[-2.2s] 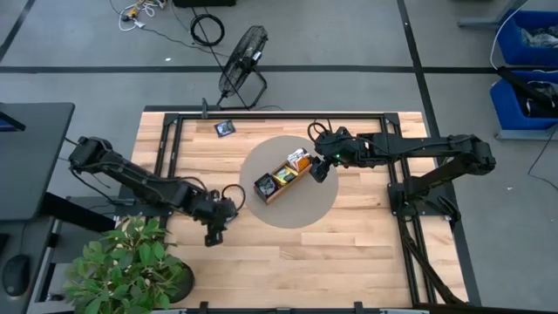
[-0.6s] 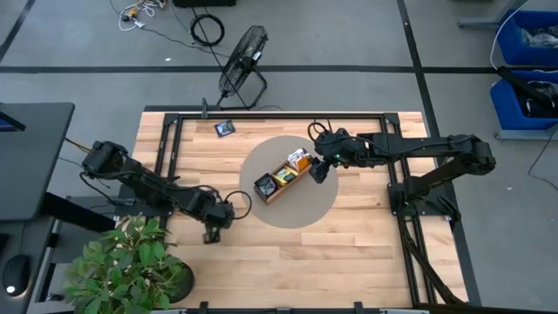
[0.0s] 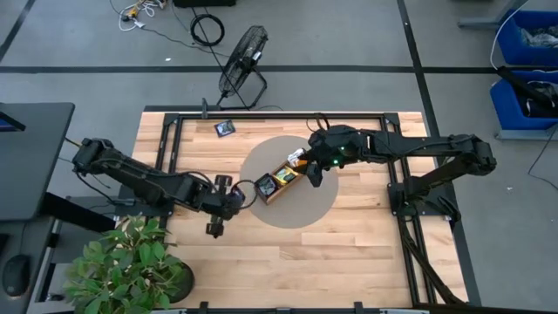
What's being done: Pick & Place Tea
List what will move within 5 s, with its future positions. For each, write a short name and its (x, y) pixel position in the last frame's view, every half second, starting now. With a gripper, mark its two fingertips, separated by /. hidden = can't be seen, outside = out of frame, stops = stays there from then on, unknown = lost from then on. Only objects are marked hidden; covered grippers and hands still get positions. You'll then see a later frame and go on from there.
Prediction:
dark blue tea packet: (237, 197) (254, 178) (268, 182) (271, 183) (273, 182) (275, 177) (296, 152) (308, 142) (300, 149) (292, 152) (286, 152)
robot's left gripper: (233, 207)/(233, 207) (250, 189)/(250, 189) (264, 194)/(264, 194) (268, 193)/(268, 193) (269, 192)/(269, 192) (267, 185)/(266, 188) (279, 174)/(279, 180) (295, 146)/(296, 152) (279, 145)/(278, 148) (277, 151)/(275, 154) (278, 149)/(275, 153)
robot's right gripper: (293, 170)/(299, 159) (285, 170)/(289, 163) (278, 179)/(284, 177) (273, 182)/(280, 180) (275, 180)/(276, 179) (281, 173)/(281, 173) (300, 152)/(300, 152) (312, 144)/(312, 144) (311, 149)/(311, 149) (296, 154)/(296, 154) (292, 157)/(292, 157)

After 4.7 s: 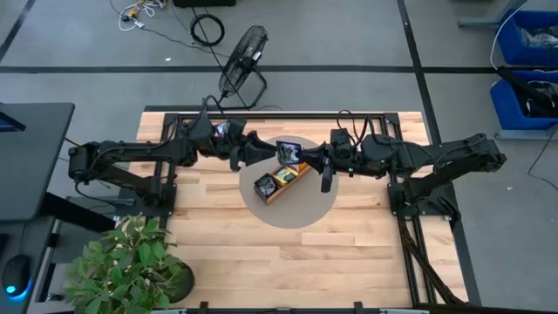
dark blue tea packet: (289, 153) (284, 152) (284, 153) (271, 156) (259, 171) (260, 179) (262, 175) (264, 181) (264, 183) stops
robot's left gripper: (277, 149)/(275, 153) (278, 151)/(276, 154) (277, 153)/(277, 153) (264, 156)/(264, 156) (253, 170)/(253, 170) (254, 177)/(254, 177) (257, 170)/(257, 170) (260, 178)/(260, 178) (262, 180)/(262, 180) (265, 183)/(265, 183) (261, 181)/(266, 185)
robot's right gripper: (296, 154)/(296, 154) (290, 154)/(290, 154) (291, 153)/(291, 152) (310, 149)/(317, 140) (318, 152)/(328, 141) stops

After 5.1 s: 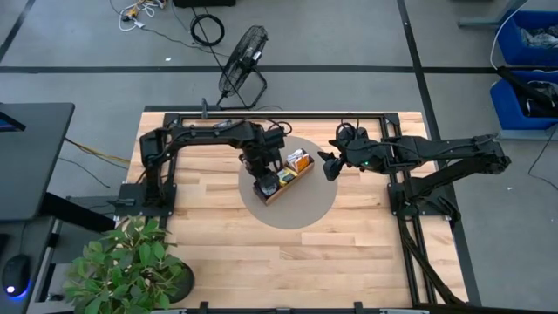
dark blue tea packet: (225, 128) (225, 128) (225, 128) (225, 128) (225, 128) (225, 128) (225, 128) (226, 129) (233, 130) (247, 133) (267, 139)
robot's left gripper: (261, 181)/(266, 186) (260, 148)/(267, 153) (239, 120)/(247, 122) (237, 123)/(245, 125) (232, 127)/(241, 128) (230, 129)/(238, 131) (230, 128)/(238, 130) (232, 133)/(236, 134) (238, 131)/(238, 131) (255, 132)/(255, 132) (272, 140)/(272, 140)
robot's right gripper: (318, 153)/(329, 142) (318, 153)/(329, 142) (318, 153)/(329, 142) (319, 152)/(330, 141) (320, 154)/(331, 143) (321, 154)/(331, 143) (321, 152)/(331, 140) (321, 150)/(332, 139) (322, 145)/(333, 134) (316, 145)/(326, 134) (310, 143)/(318, 131)

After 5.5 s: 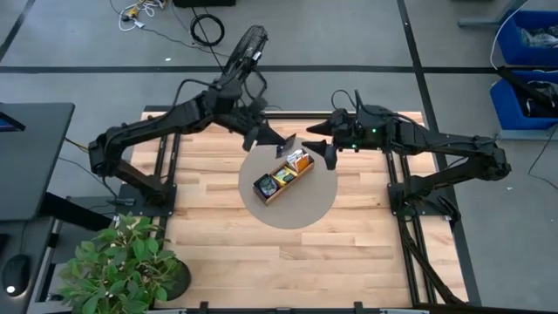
dark blue tea packet: (286, 146) (287, 146) (289, 146) (293, 150) (295, 152) (296, 153) (295, 152) (295, 150) (287, 138) (282, 153) (272, 168)
robot's left gripper: (284, 141)/(284, 141) (286, 140)/(286, 140) (286, 139)/(286, 139) (286, 139)/(286, 139) (283, 136)/(283, 138) (284, 140)/(284, 147) (285, 144)/(285, 150) (285, 145)/(285, 146) (282, 136)/(282, 136) (279, 153)/(279, 153) (267, 173)/(267, 173)
robot's right gripper: (302, 144)/(307, 130) (300, 145)/(302, 132) (296, 148)/(296, 138) (295, 142)/(295, 141) (303, 155)/(303, 155) (300, 151)/(300, 151) (299, 150)/(299, 150) (299, 149)/(299, 149) (312, 135)/(314, 127) (329, 122)/(336, 110) (330, 126)/(338, 114)

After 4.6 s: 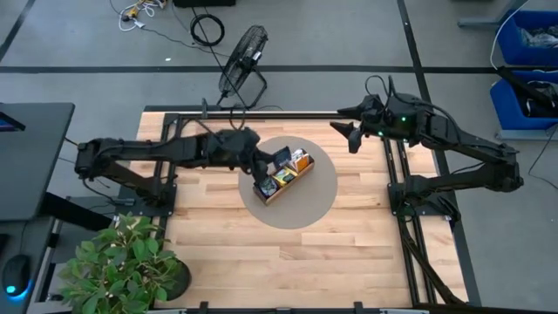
dark blue tea packet: (282, 158) (269, 171) (267, 178) (267, 183) (267, 185) stops
robot's left gripper: (276, 158)/(276, 158) (265, 173)/(265, 173) (261, 179)/(261, 179) (265, 184)/(265, 184) (268, 190)/(268, 190) (266, 193)/(267, 193) (266, 195)/(267, 196) (265, 185)/(269, 189) (263, 168)/(264, 176) (242, 165)/(243, 174) (232, 167)/(232, 174)
robot's right gripper: (330, 123)/(337, 111) (331, 127)/(338, 115) (331, 128)/(338, 116) (332, 126)/(340, 114) (332, 126)/(340, 114) (333, 128)/(340, 116) (333, 129)/(341, 117) (341, 127)/(350, 113) (333, 147)/(335, 133) (345, 157)/(345, 143) (353, 167)/(352, 153)

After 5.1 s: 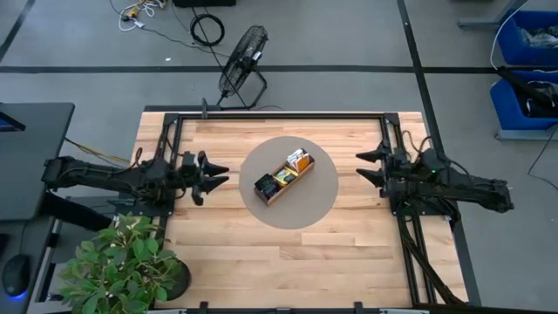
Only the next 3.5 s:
robot's left gripper: (230, 169)/(229, 177) (220, 175)/(218, 183) (223, 180)/(221, 188) stops
robot's right gripper: (355, 170)/(354, 156) (357, 178)/(355, 163) (348, 184)/(347, 169) stops

